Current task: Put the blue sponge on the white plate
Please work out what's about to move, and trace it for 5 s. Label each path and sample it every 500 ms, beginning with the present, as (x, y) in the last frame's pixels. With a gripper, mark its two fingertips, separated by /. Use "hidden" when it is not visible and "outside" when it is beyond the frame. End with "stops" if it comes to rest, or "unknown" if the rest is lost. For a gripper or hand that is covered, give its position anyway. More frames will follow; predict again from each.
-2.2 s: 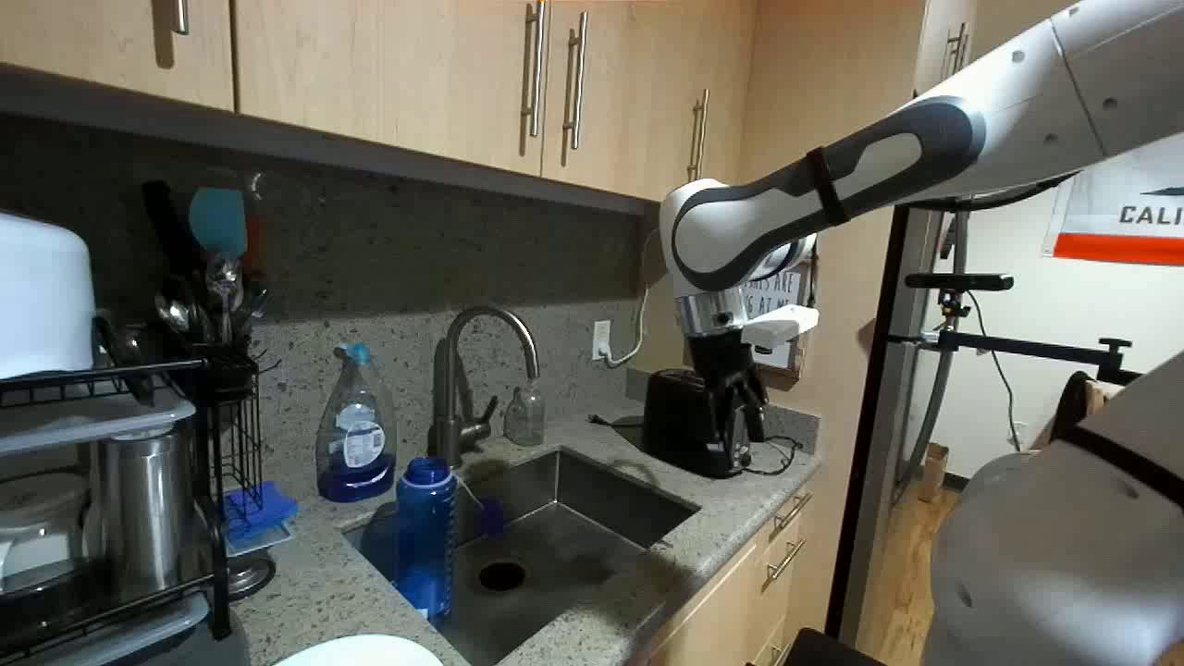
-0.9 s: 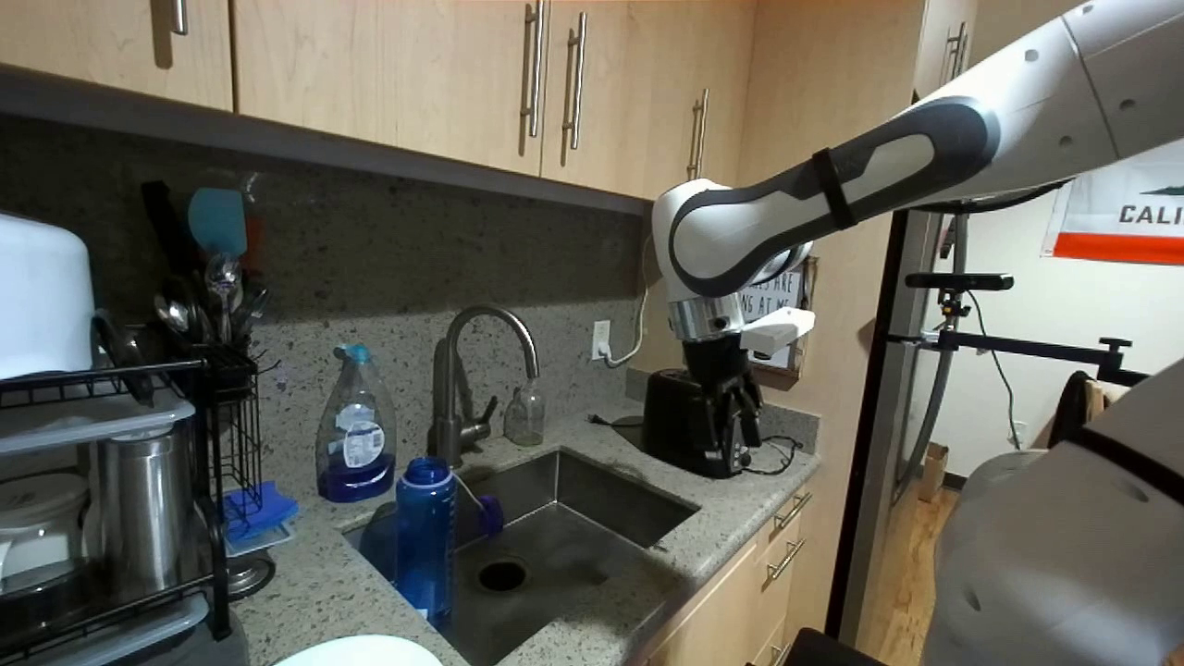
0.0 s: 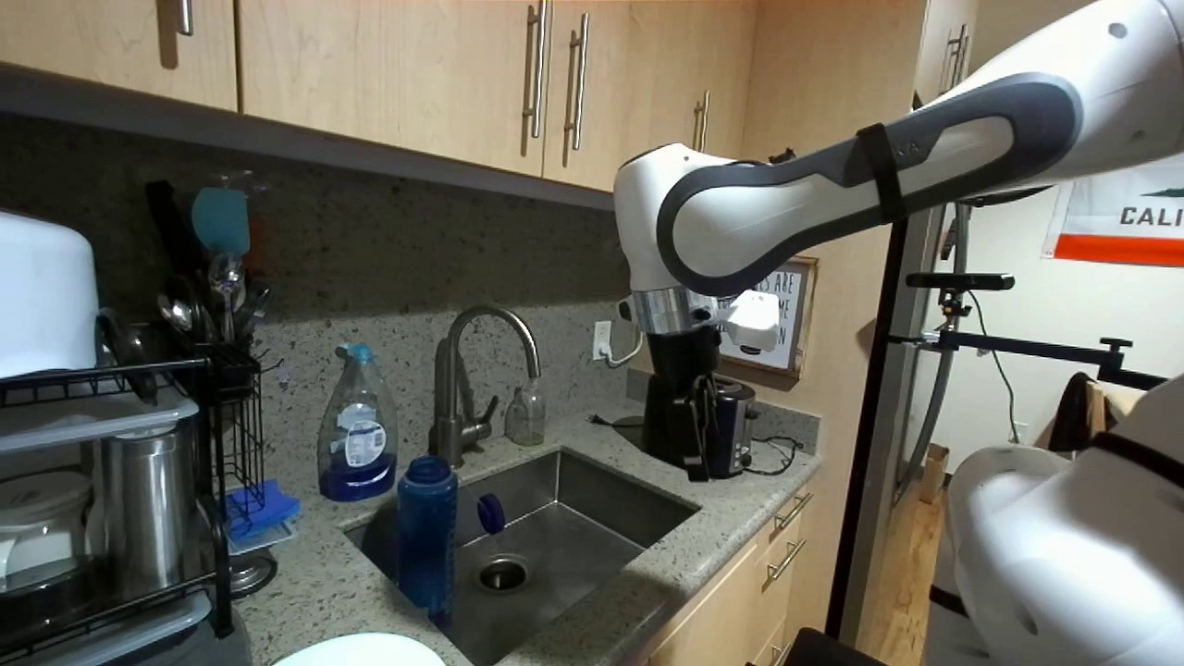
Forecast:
gripper: (705, 438)/(696, 477) (640, 436)/(632, 476) (583, 440)/(582, 485) (581, 443)/(580, 489) (534, 440)/(534, 482) (485, 453)/(487, 497) (472, 451)/(473, 496) (433, 451)/(419, 488) (380, 441)/(360, 475) (325, 469)/(300, 507) (324, 478)/(299, 518)

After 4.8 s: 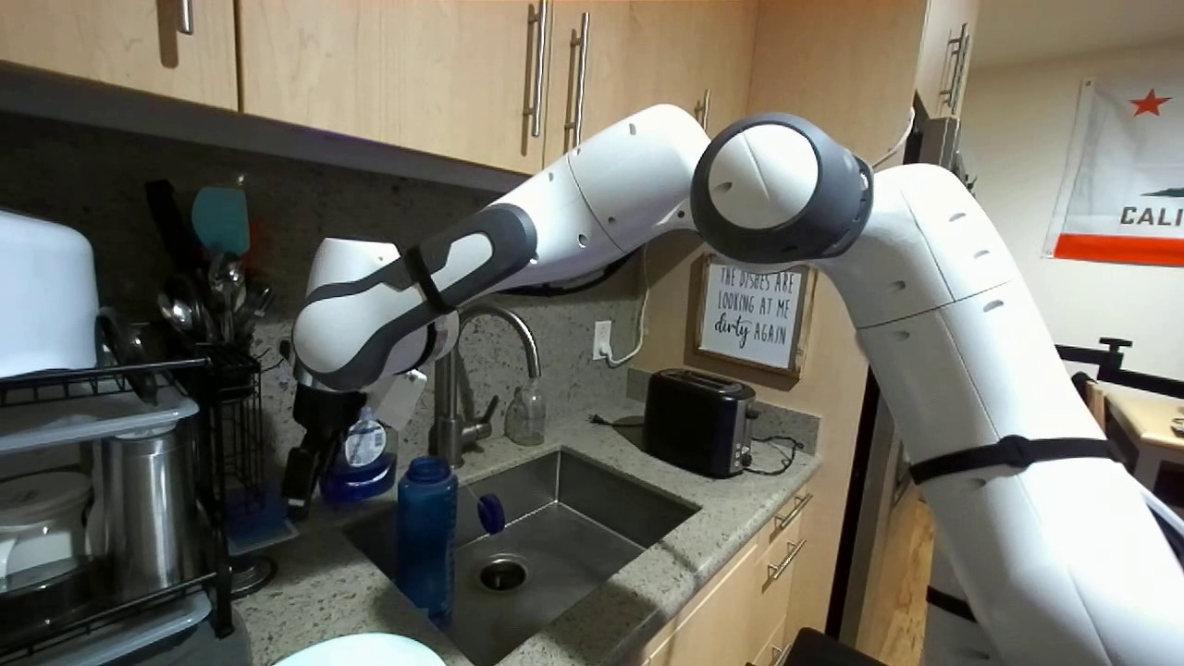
gripper: (324, 475)/(299, 515) (326, 479)/(296, 517) (346, 465)/(309, 496) (350, 456)/(308, 479) (337, 451)/(295, 467) (316, 468)/(273, 482) (318, 485)/(276, 499) (305, 504)/(279, 512) (291, 504)/(287, 506) (284, 493)/(281, 494) (280, 477)/(277, 478)

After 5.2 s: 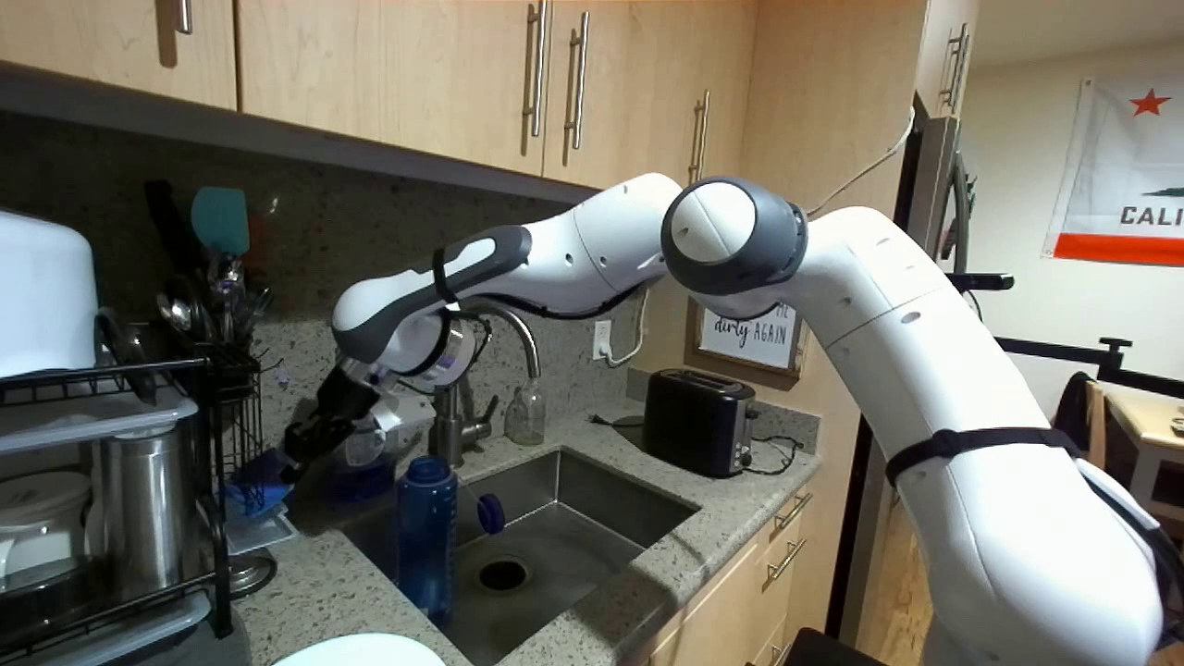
blue sponge: (259, 481) (292, 507) (305, 538) (318, 582) (328, 631) (334, 653) (335, 661) (339, 664) (343, 664) hidden hidden
gripper: (291, 478)/(289, 479) (329, 495)/(326, 496) (346, 519)/(343, 520) (362, 563)/(360, 564) (380, 633)/(377, 634) (382, 646)/(380, 648) outside outside outside outside outside

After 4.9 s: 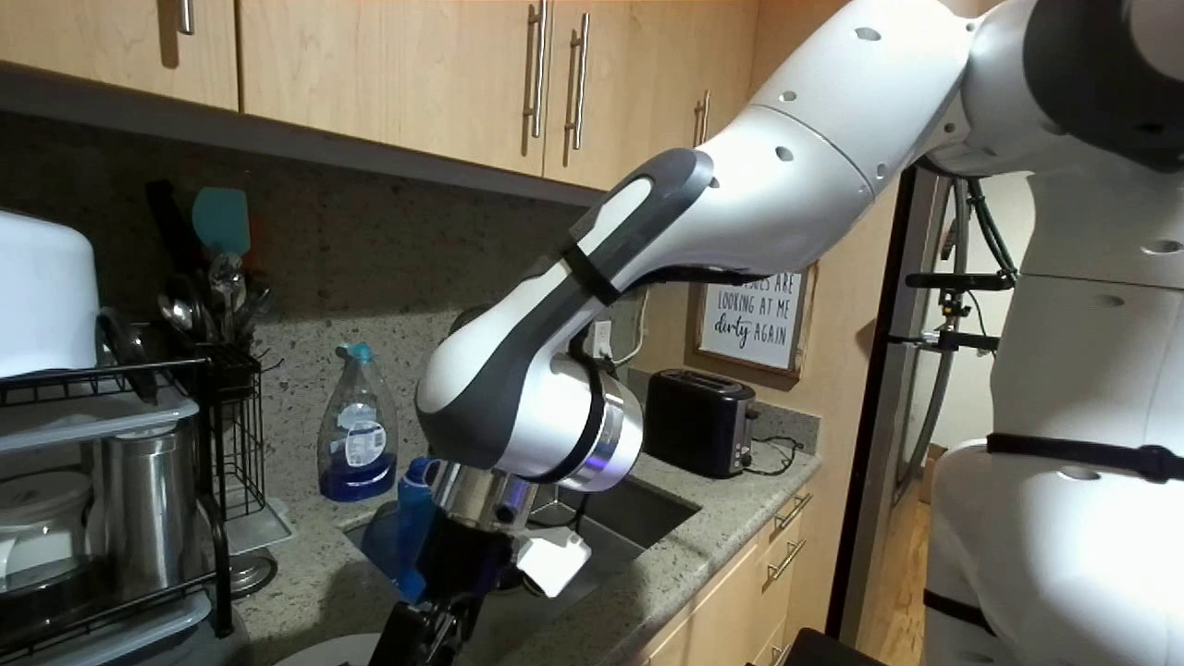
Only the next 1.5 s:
gripper: outside (484, 656)/outside (500, 611)/(439, 661) (504, 582)/(442, 627)

